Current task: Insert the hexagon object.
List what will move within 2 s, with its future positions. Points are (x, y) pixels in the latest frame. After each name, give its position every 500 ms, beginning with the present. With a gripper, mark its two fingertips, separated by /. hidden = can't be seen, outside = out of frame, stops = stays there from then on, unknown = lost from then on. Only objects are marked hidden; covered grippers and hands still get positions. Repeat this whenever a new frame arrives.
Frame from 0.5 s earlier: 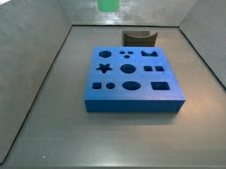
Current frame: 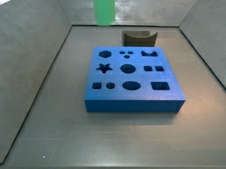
green hexagonal peg: (104, 4) (97, 23) (102, 37) (105, 39) (101, 41)
robot gripper: outside (87, 17)/(106, 20) (94, 32)/(108, 36) (97, 34)/(111, 38) (93, 37)/(106, 41)

